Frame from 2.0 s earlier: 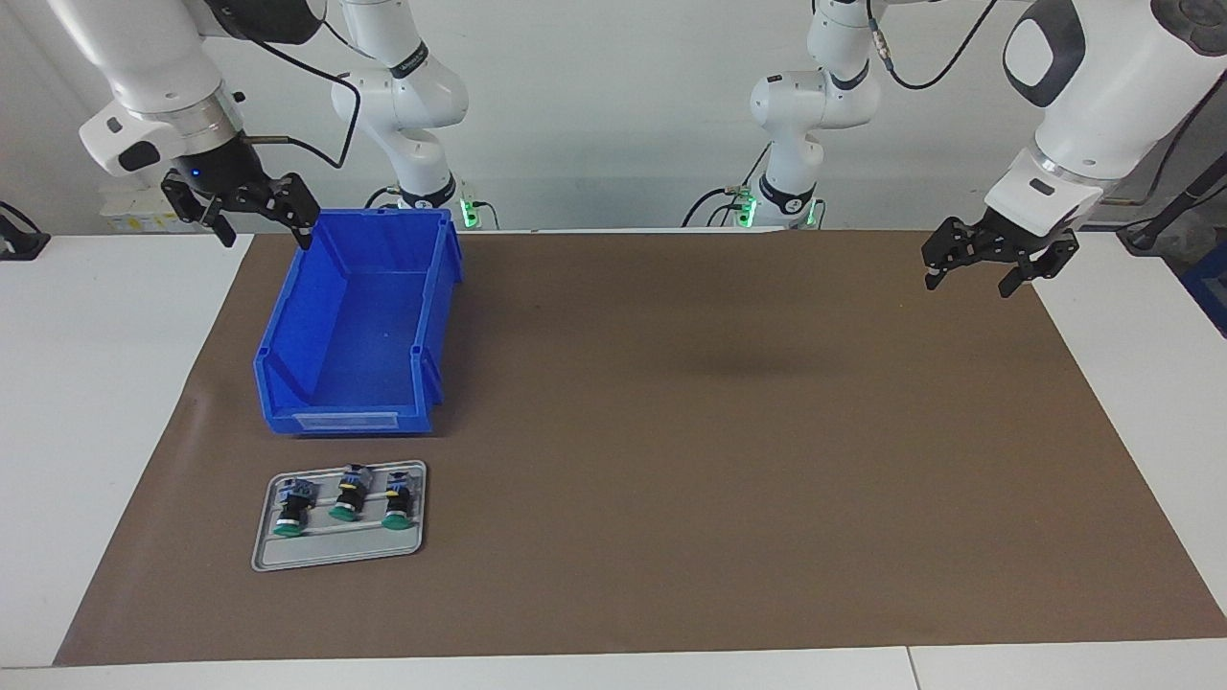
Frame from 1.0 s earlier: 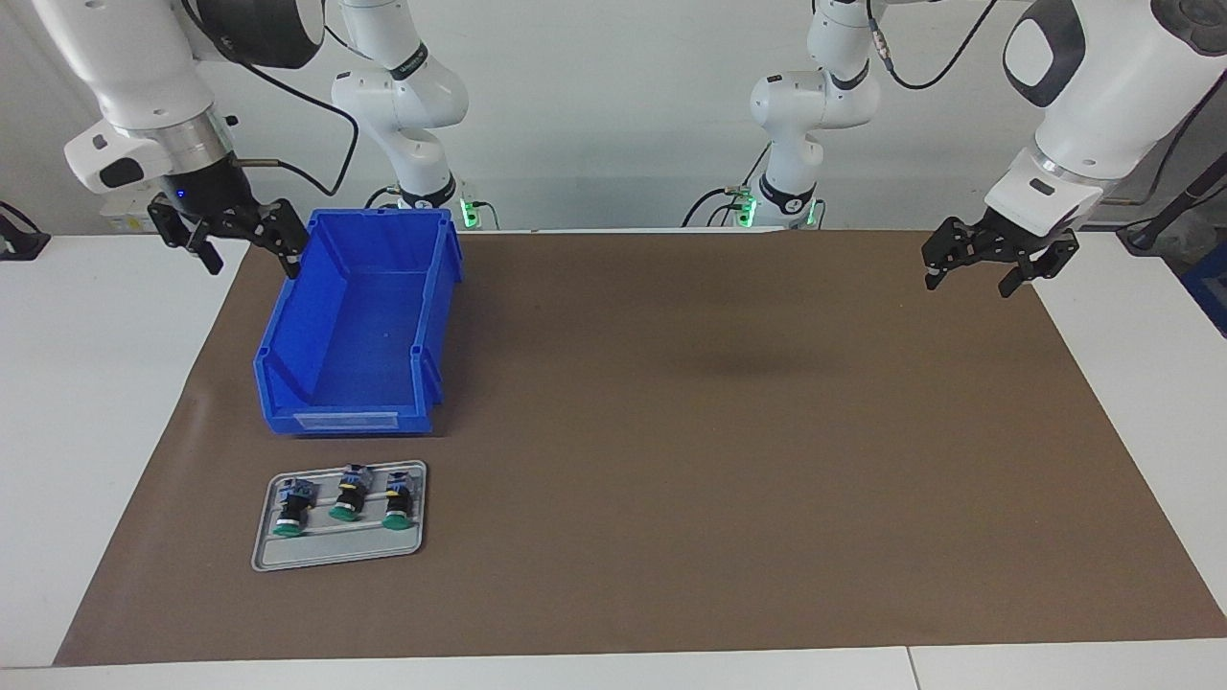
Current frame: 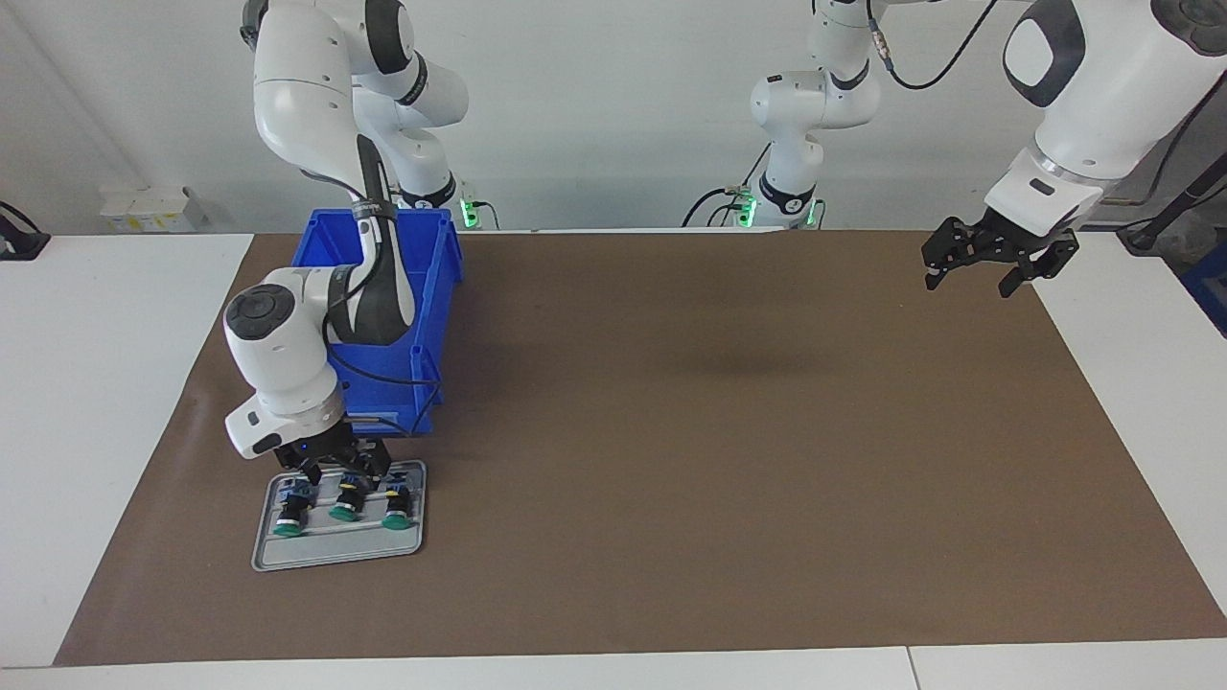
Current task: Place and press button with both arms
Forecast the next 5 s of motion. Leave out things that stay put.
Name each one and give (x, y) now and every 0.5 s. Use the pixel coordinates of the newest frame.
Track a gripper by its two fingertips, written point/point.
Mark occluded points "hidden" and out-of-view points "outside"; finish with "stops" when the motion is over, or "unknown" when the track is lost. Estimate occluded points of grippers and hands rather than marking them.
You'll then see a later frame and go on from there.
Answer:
green-capped push button: (351, 493) (351, 493) (329, 498) (287, 493) (419, 441) (533, 412) (644, 387) (681, 380) stops
robot's left gripper: (935, 283)/(1004, 289) (935, 283)/(1004, 289) (935, 283)/(1004, 289) (935, 283)/(1004, 289) (935, 283)/(1004, 289) (935, 283)/(1004, 289) (935, 283)/(1004, 289) (935, 283)/(1004, 289) (935, 283)/(1004, 289) (927, 283)/(997, 290) (847, 288)/(914, 310)
robot's right gripper: (318, 480)/(372, 485) (328, 481)/(371, 485) (331, 490)/(350, 493) (296, 475)/(315, 483) (429, 429)/(436, 446) (597, 380)/(599, 396) (683, 379)/(687, 392) (689, 378)/(693, 391) (685, 377)/(692, 397) (627, 353)/(649, 391) (461, 366)/(502, 401)

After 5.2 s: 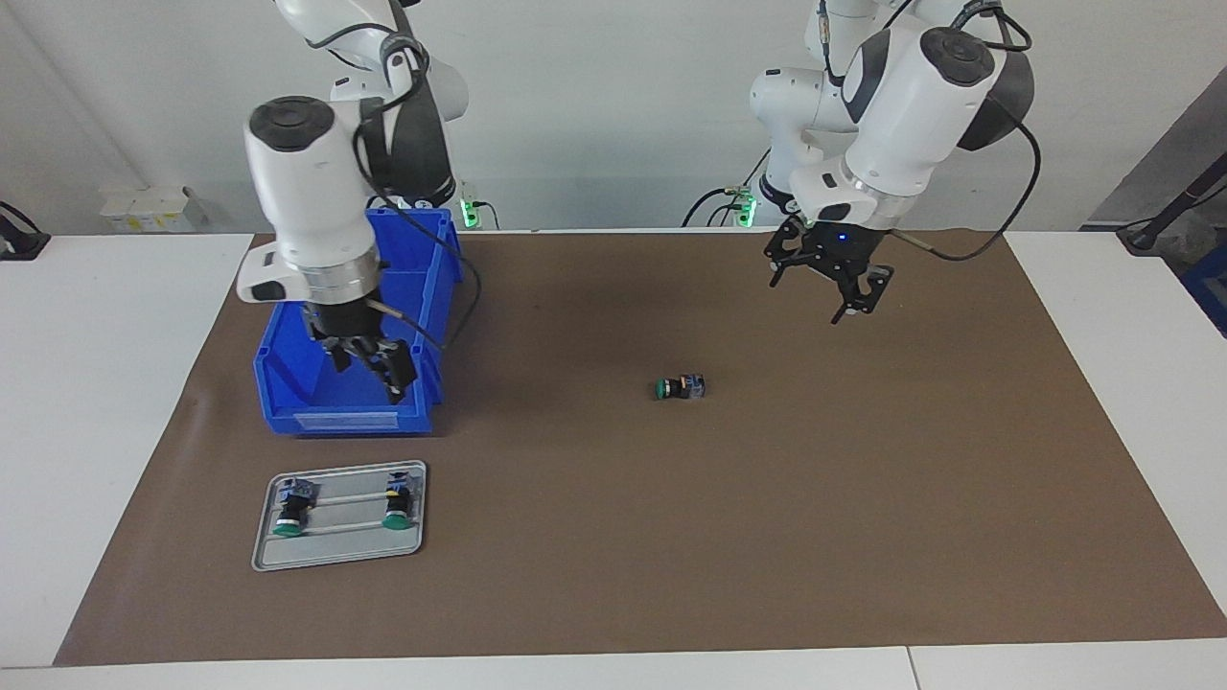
robot's left gripper: (781, 285)/(838, 317) (708, 287)/(739, 330) (678, 311)/(699, 352) (677, 325)/(696, 363) (651, 341)/(670, 379) (651, 353)/(669, 391) (656, 358)/(675, 397) (658, 366)/(677, 405) (660, 371)/(676, 402) (664, 384)/(671, 398) (669, 392)/(677, 406)
robot's right gripper: (350, 368)/(400, 398) (225, 297)/(288, 316) (218, 247)/(288, 259) (236, 245)/(302, 253) (235, 244)/(302, 253) (246, 245)/(314, 253) stops

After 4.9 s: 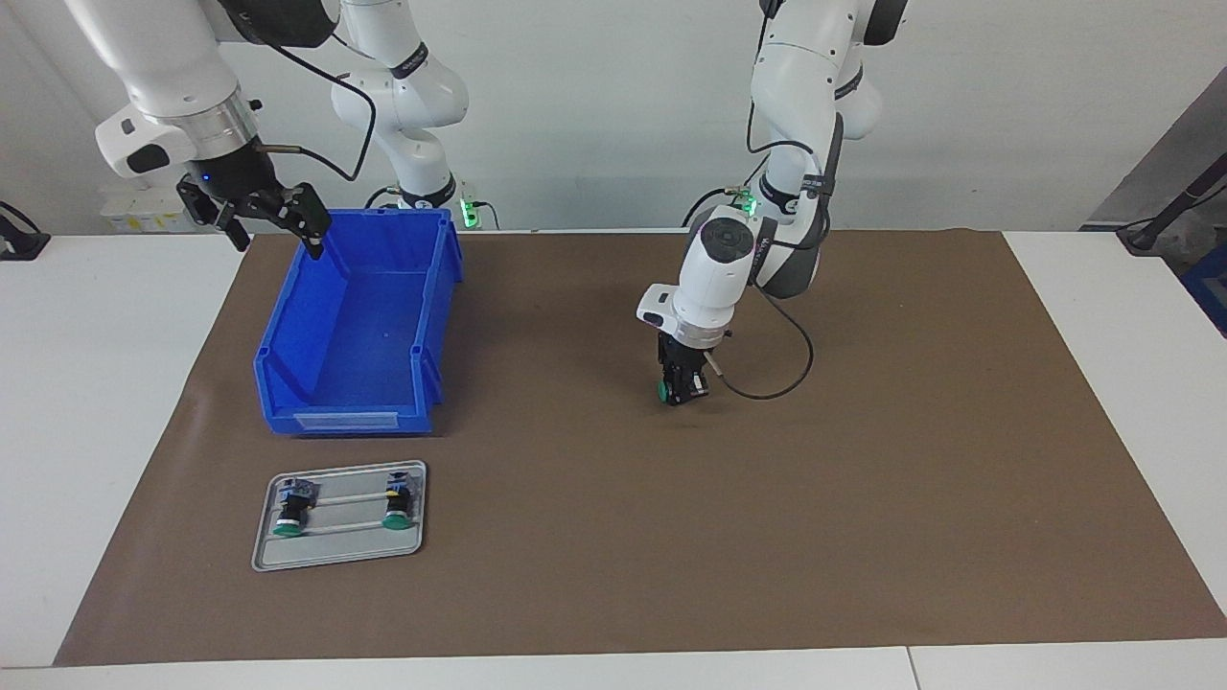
green-capped push button: (683, 389) (693, 399) (685, 404) (687, 392) (679, 365) (678, 350) stops
robot's left gripper: (666, 390)/(674, 404) (678, 397)/(687, 412) (668, 402)/(677, 418) (676, 388)/(683, 405) (667, 357)/(672, 374) (668, 338)/(671, 355) (668, 335)/(673, 354) (669, 331)/(674, 355) (668, 320)/(675, 355) (664, 304)/(669, 343) (678, 328)/(693, 375)

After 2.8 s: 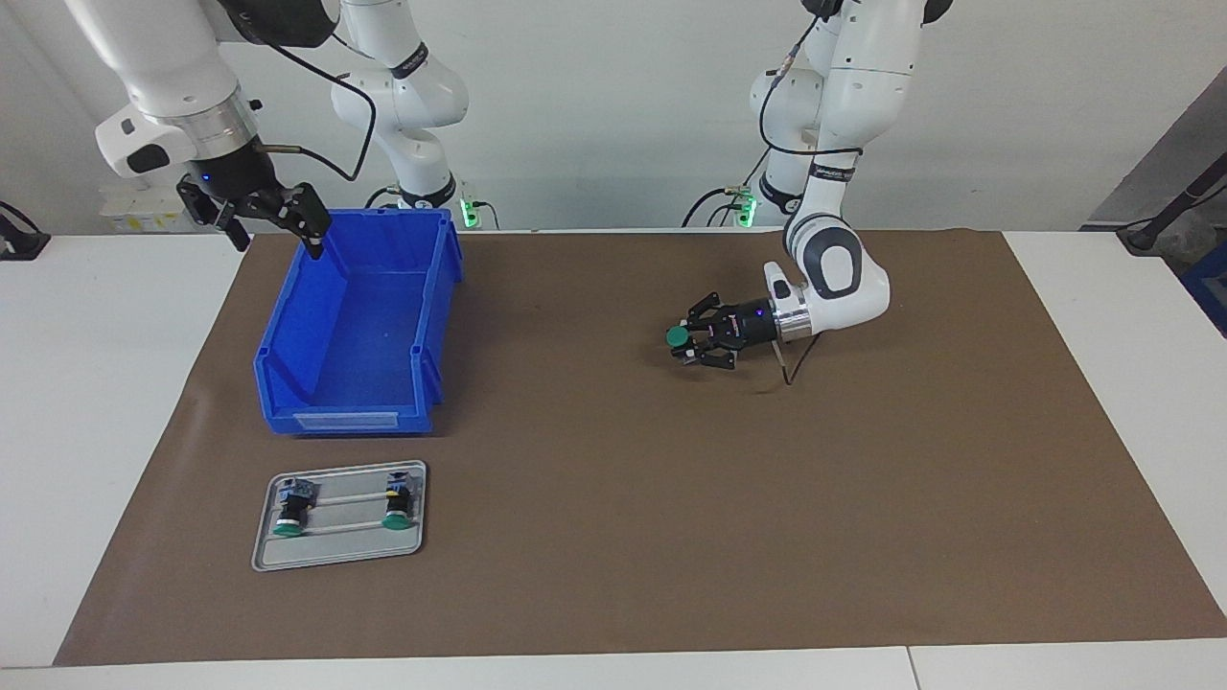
robot's left gripper: (669, 337)/(672, 354) (669, 332)/(674, 354) (670, 323)/(677, 359) (663, 307)/(668, 344) (672, 315)/(681, 360) (655, 317)/(682, 360) (652, 325)/(670, 348) stops

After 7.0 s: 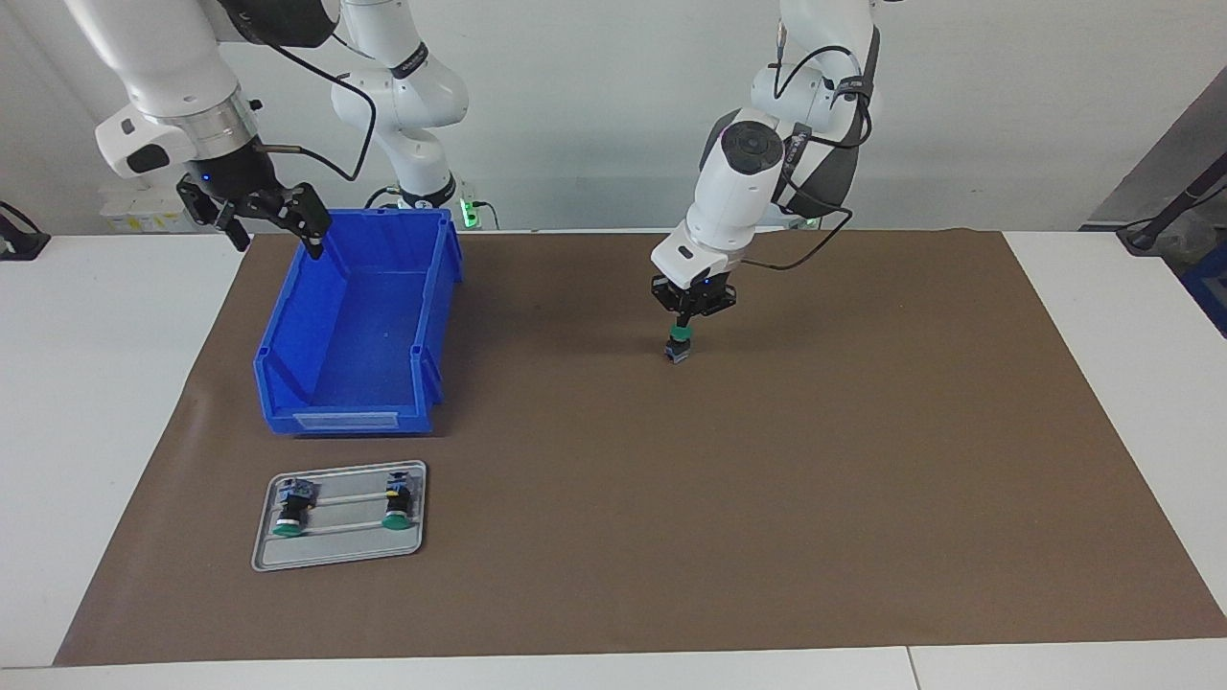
robot's left gripper: (679, 323)/(682, 323) (679, 328)/(680, 328) (681, 332)/(682, 332) (676, 330)/(682, 331) (737, 324)/(746, 324) (903, 340)/(913, 340) (935, 282)/(948, 282) (915, 287)/(966, 286) (897, 297)/(964, 297) (882, 295)/(946, 300) (883, 295)/(947, 299)
robot's right gripper: (247, 245)/(315, 253) (247, 245)/(315, 253) (247, 245)/(315, 253) (247, 245)/(315, 253) (247, 245)/(315, 253) (247, 245)/(315, 253) (247, 245)/(315, 253) (247, 245)/(315, 253) (236, 244)/(303, 253) (324, 276)/(389, 286) (536, 323)/(585, 345)

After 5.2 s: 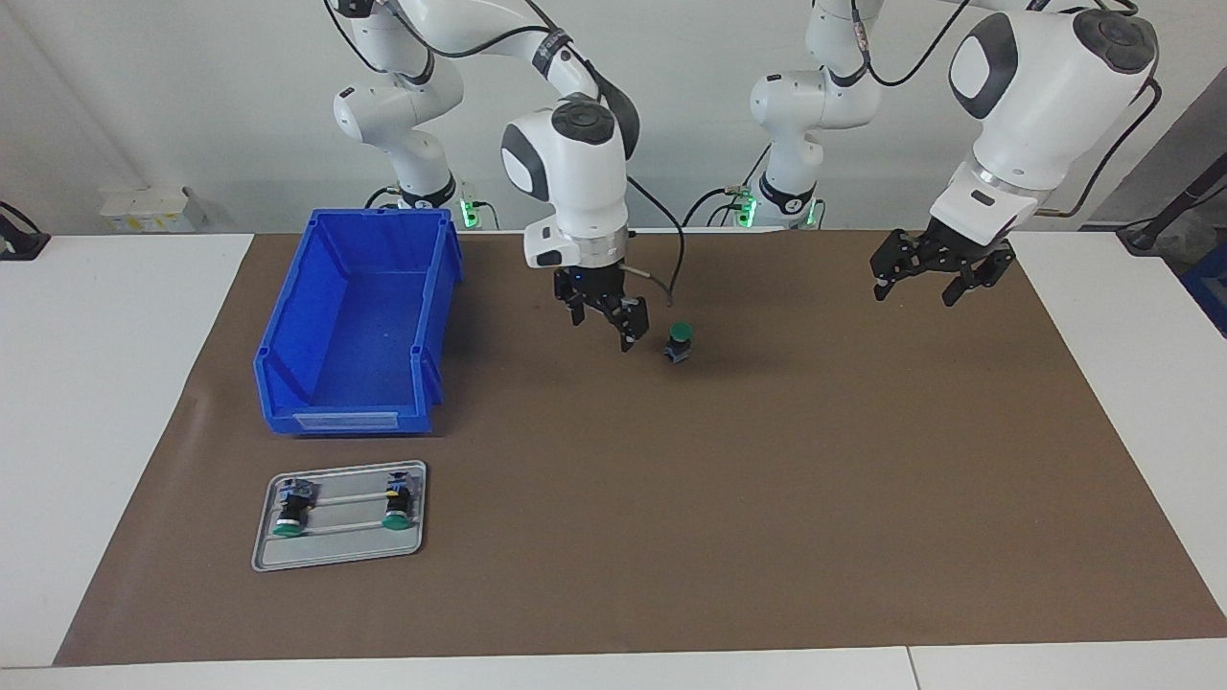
green-capped push button: (679, 343) (679, 343) (679, 343) (679, 343) (679, 345) (663, 348) (595, 347) (453, 343) (333, 332) (351, 337) (366, 341)
robot's right gripper: (579, 324)/(624, 348) (639, 311)/(677, 337) (661, 324)/(697, 351) (664, 336)/(700, 362) (667, 345)/(695, 366) (668, 359)/(682, 369) (592, 350)/(610, 360) (435, 347)/(456, 354) (325, 340)/(348, 341) (350, 349)/(370, 348) (362, 354)/(382, 353)

